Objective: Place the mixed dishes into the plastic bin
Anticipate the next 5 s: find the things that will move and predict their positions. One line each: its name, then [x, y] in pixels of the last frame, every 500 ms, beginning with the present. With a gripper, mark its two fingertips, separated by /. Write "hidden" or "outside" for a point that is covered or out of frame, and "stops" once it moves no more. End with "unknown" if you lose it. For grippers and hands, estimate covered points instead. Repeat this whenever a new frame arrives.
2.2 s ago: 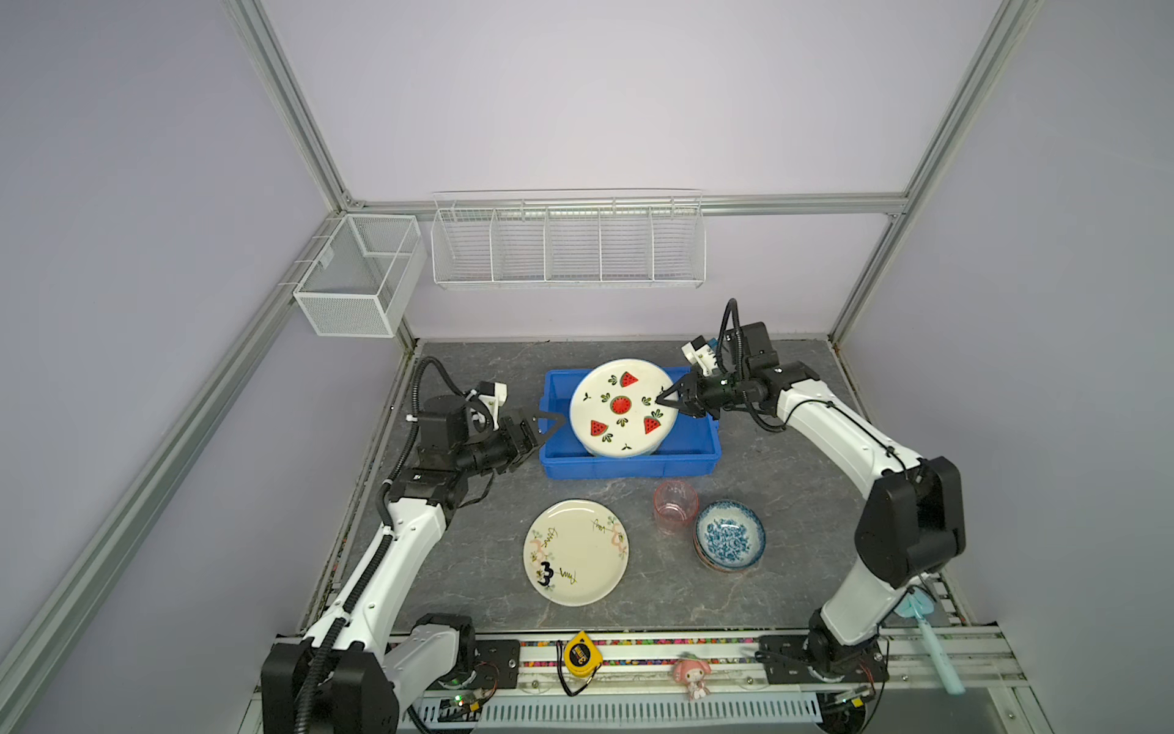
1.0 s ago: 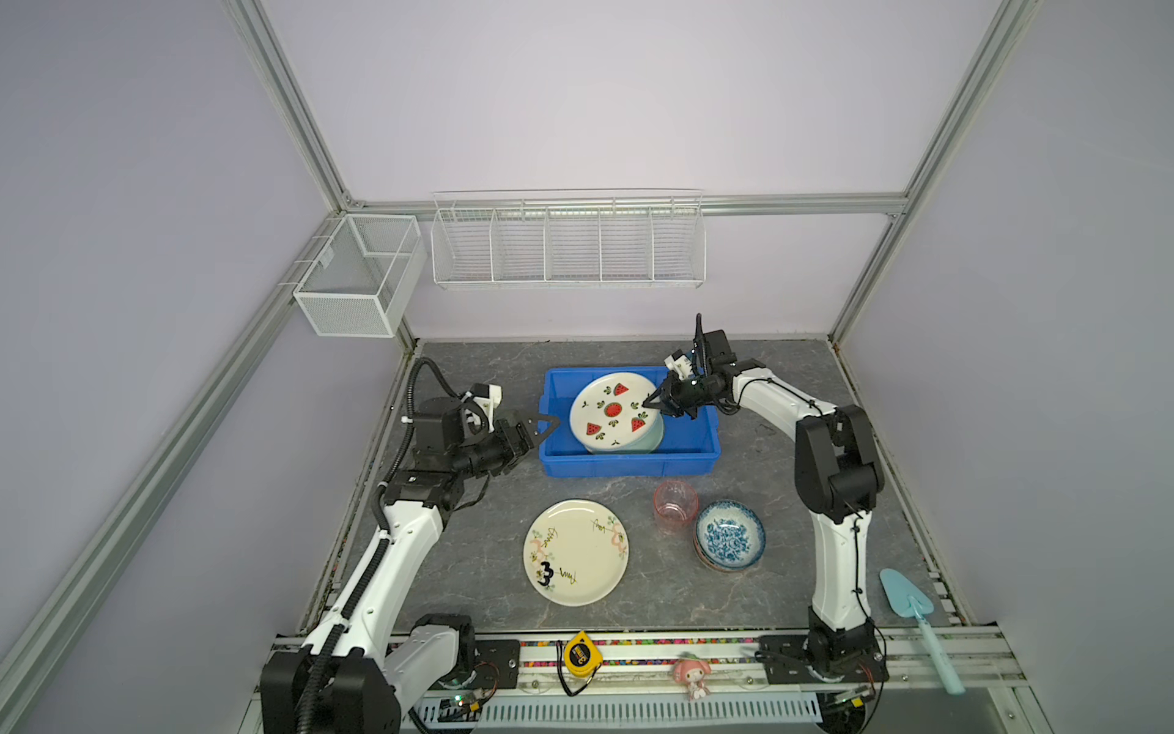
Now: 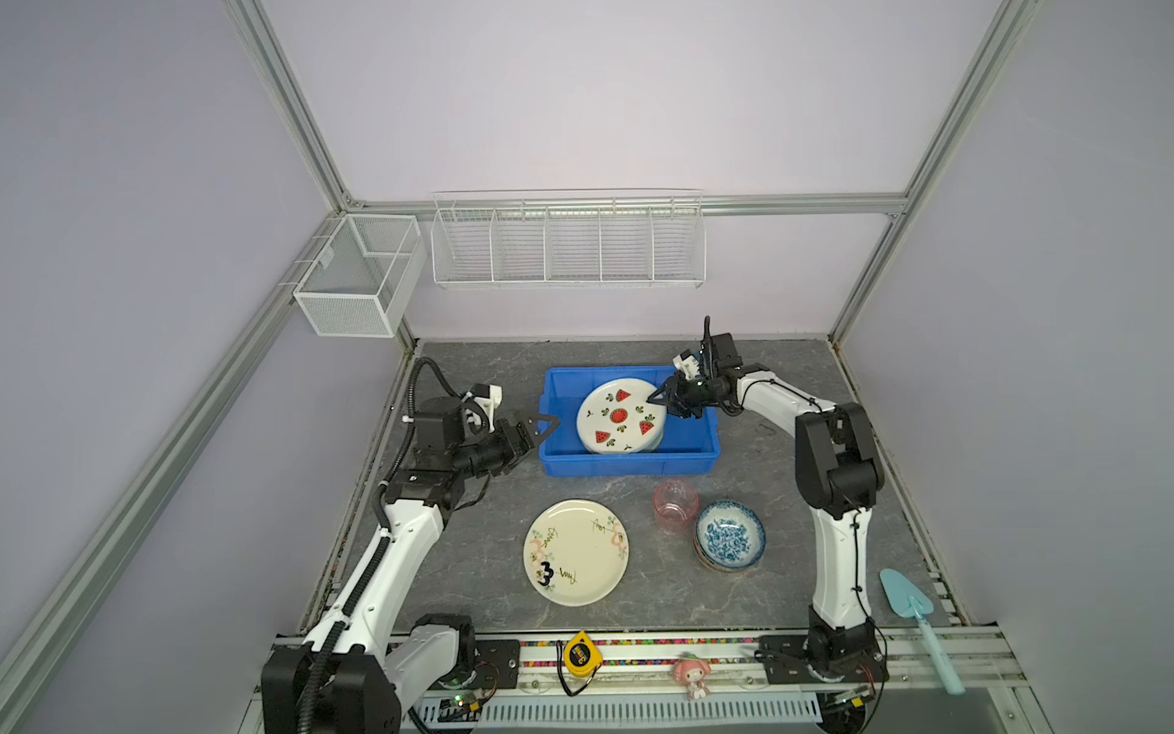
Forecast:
robot's left gripper: [537, 442]/[556, 421] [537, 442]/[556, 422] [536, 443]/[556, 423] [536, 443]/[556, 423] [535, 442]/[555, 422] [535, 442]/[555, 422] [531, 452]/[554, 431] [506, 473]/[539, 447] [480, 522]/[519, 489] [485, 564]/[519, 524] [496, 580]/[531, 542]
robot's right gripper: [649, 397]/[656, 402] [648, 400]/[658, 408] [647, 407]/[662, 416] [647, 411]/[665, 418] [643, 411]/[664, 416] [642, 413]/[666, 416] [642, 412]/[666, 414] [642, 389]/[673, 389] [613, 433]/[647, 421] [603, 494]/[633, 477] [591, 507]/[622, 489]

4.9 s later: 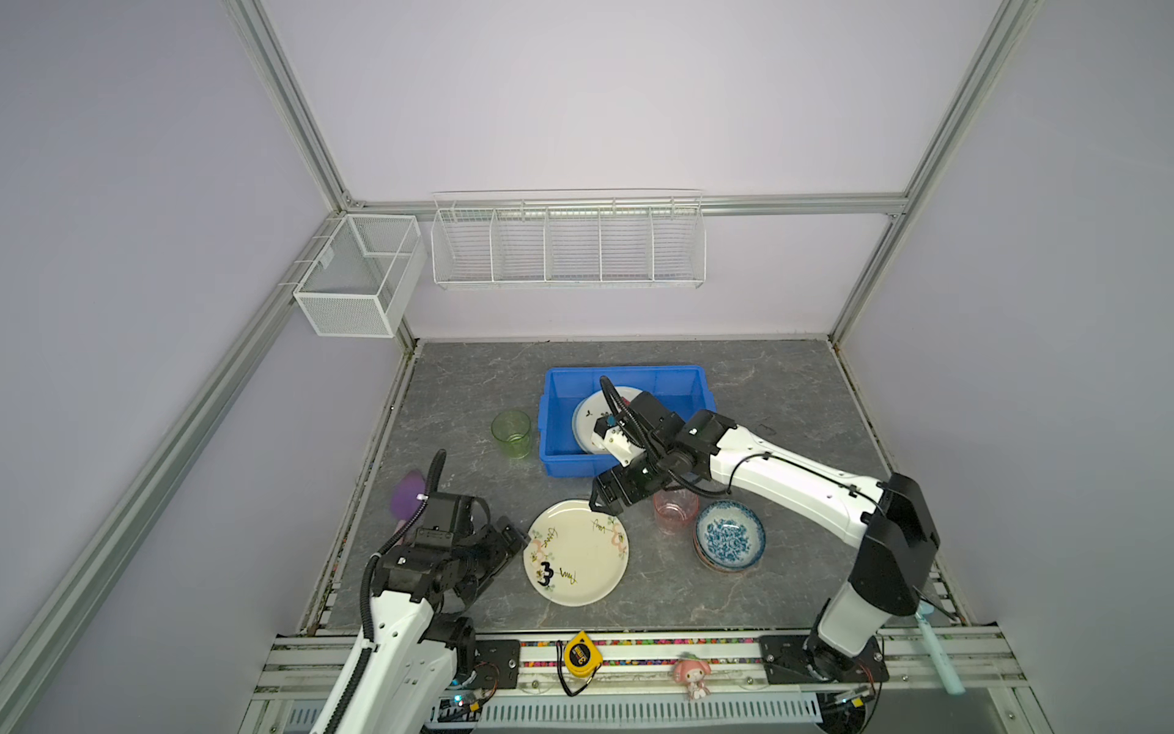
robot's left gripper: [493, 578]/[528, 540] [507, 577]/[539, 539] [514, 577]/[545, 539] [523, 577]/[554, 540] [525, 574]/[555, 537] [528, 573]/[557, 537] [537, 562]/[559, 530] [544, 552]/[557, 531] [548, 545]/[554, 535] stops
robot's right gripper: [592, 505]/[623, 487] [591, 516]/[622, 499] [589, 524]/[620, 508] [588, 528]/[619, 513] [581, 531]/[612, 515] [578, 534]/[610, 518] [582, 535]/[613, 519] [582, 536]/[613, 519] [583, 534]/[614, 517] [583, 529]/[615, 513] [584, 497]/[616, 483]

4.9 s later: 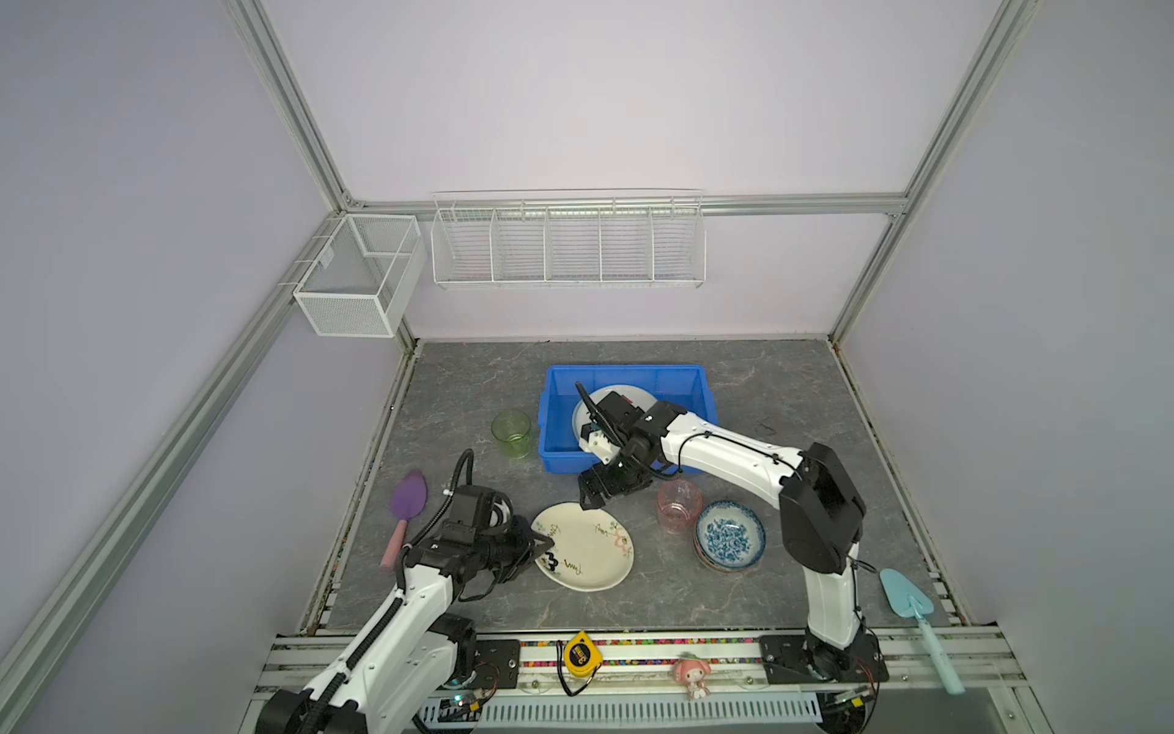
cream floral plate: [581, 547] [583, 524] [586, 493] [595, 447] [598, 439] [602, 430] [604, 426] [605, 424] [618, 417] [616, 410] [615, 406]
robot's left gripper: [548, 548]/[551, 544] [549, 532]/[552, 528] [551, 492]/[553, 489] [559, 447]/[561, 444] [562, 438]/[564, 435] [567, 429]/[569, 426] [569, 428]/[571, 425] [568, 429]/[576, 417] [549, 427]/[569, 402] [526, 426]/[546, 401] [526, 429]/[547, 403]
robot's right gripper: [583, 504]/[615, 489] [590, 480]/[621, 469] [611, 458]/[637, 457] [629, 444]/[652, 452] [626, 427]/[640, 433] [633, 419]/[639, 423] [637, 418]/[639, 420] [639, 417]/[640, 418] [655, 410]/[657, 411] [651, 398]/[652, 398] [646, 400]/[647, 401]

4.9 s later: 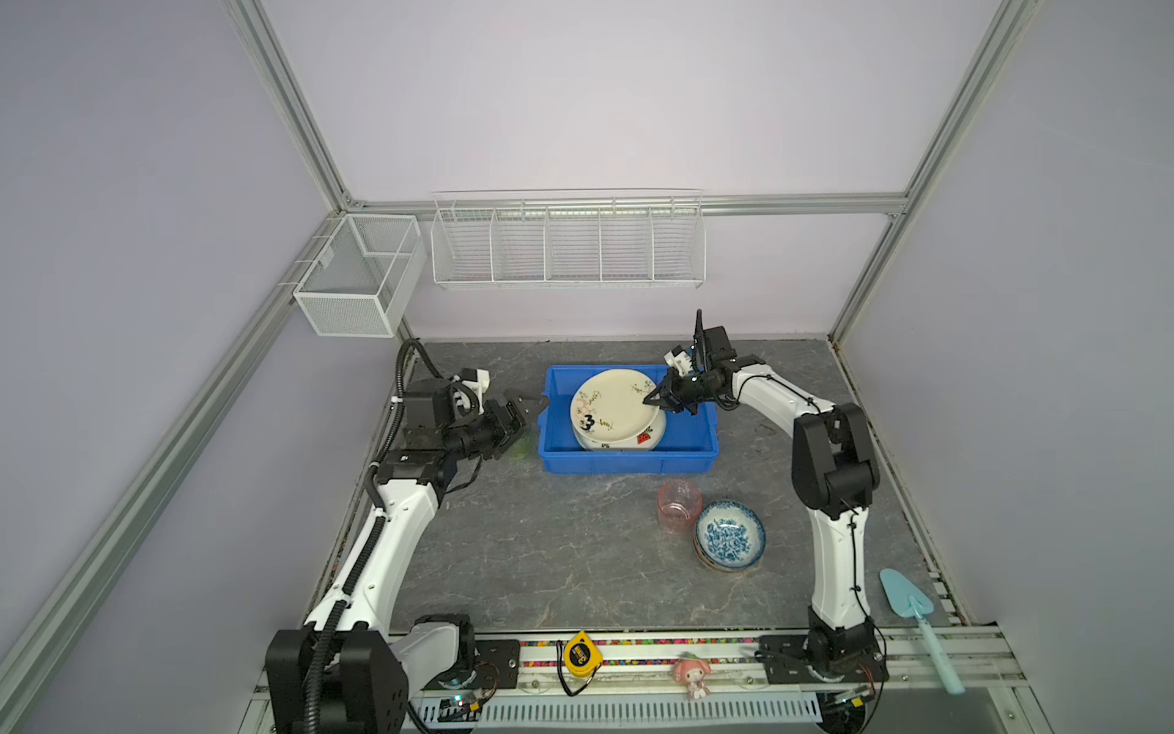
robot's left gripper: [526, 427]/[546, 401] [527, 431]/[547, 405] [527, 436]/[547, 410] [527, 437]/[547, 411] [526, 438]/[547, 412] [525, 438]/[546, 412] [525, 438]/[546, 412] [524, 438]/[546, 412] [515, 437]/[542, 412] [542, 431]/[575, 414] [565, 440]/[601, 428]
robot's right gripper: [646, 398]/[647, 399] [646, 401]/[648, 403] [648, 396]/[654, 400] [650, 400]/[663, 408] [647, 405]/[669, 410] [649, 408]/[673, 412] [644, 412]/[667, 415] [640, 411]/[664, 414] [657, 388]/[687, 388] [698, 411]/[735, 412] [745, 465]/[782, 470]

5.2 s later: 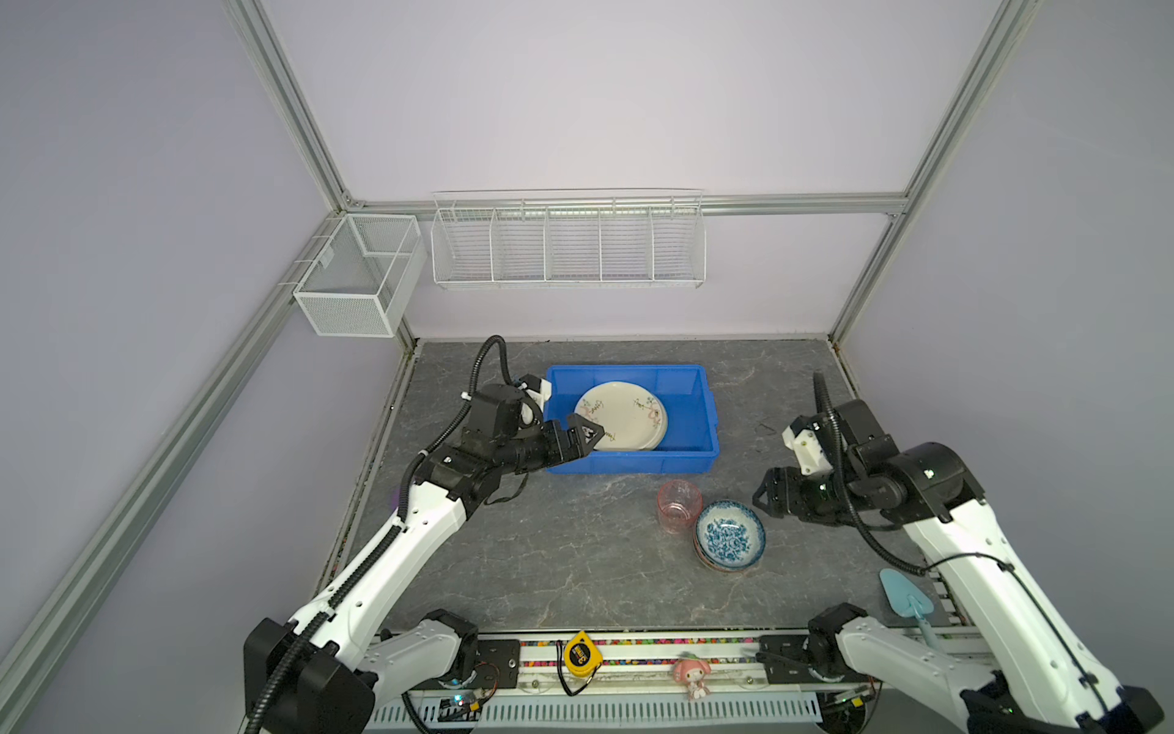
robot's left gripper: [565, 444]/[601, 432] [567, 447]/[603, 436] [567, 455]/[602, 444] [569, 458]/[604, 446] [570, 456]/[605, 444] [571, 458]/[606, 446] [571, 459]/[606, 446] [571, 459]/[606, 446] [571, 459]/[606, 446] [570, 463]/[606, 449] [616, 466]/[659, 461]
robot's right gripper: [754, 498]/[788, 503] [761, 541]/[785, 546] [747, 539]/[768, 543] [748, 541]/[763, 543] [750, 541]/[761, 543] [753, 537]/[760, 538] [751, 536]/[761, 537] [755, 534]/[757, 534] [755, 530]/[757, 530] [755, 527]/[756, 528] [757, 517]/[758, 518]

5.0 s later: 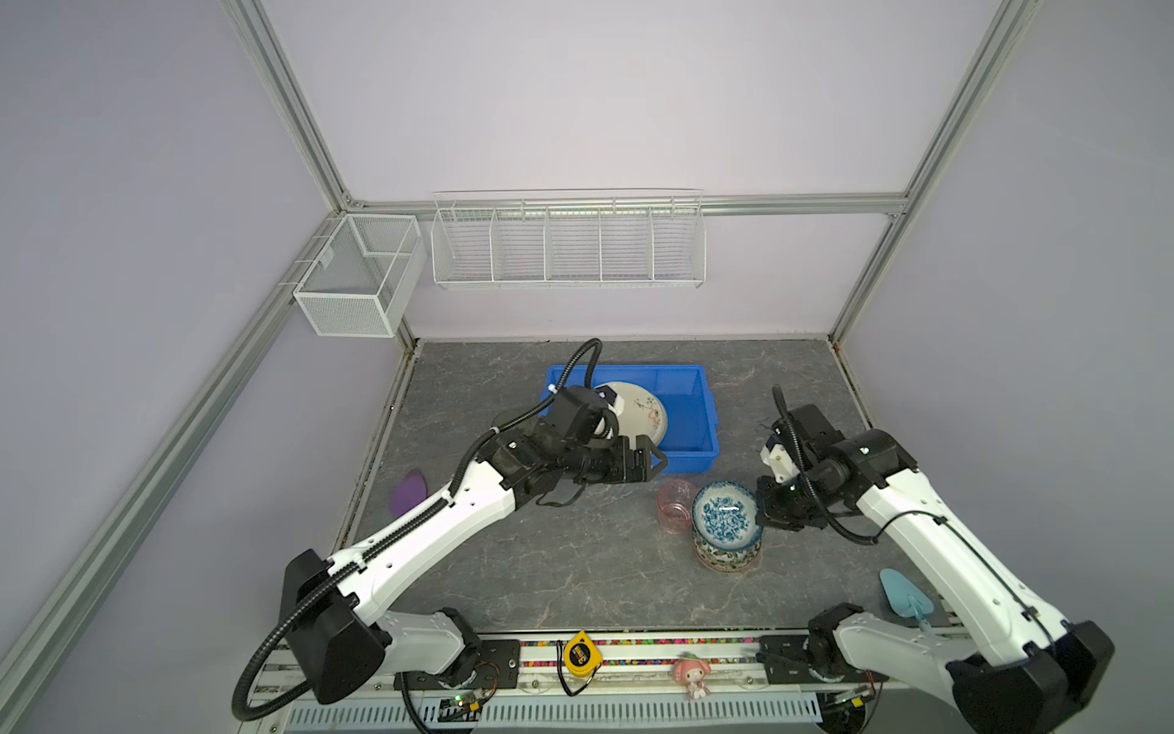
blue and white patterned bowl: [726, 516] [721, 501] [706, 494] [699, 490] [695, 488] [692, 488] [670, 462] [641, 413] [628, 392] stops
robot's left gripper: [621, 466]/[664, 462] [650, 481]/[691, 484] [656, 484]/[686, 487] [665, 485]/[677, 486] [666, 483]/[670, 484] [662, 484]/[665, 484] [644, 464]/[646, 464] [608, 401]/[611, 400] [603, 391]/[606, 391] stops
robot's right gripper: [757, 516]/[758, 517] [751, 501]/[752, 501] [734, 492]/[736, 492] [727, 487]/[729, 487] [724, 483]/[726, 483] [713, 473]/[723, 473] [713, 457]/[734, 459] [721, 448]/[757, 454] [729, 457]/[765, 462] stops

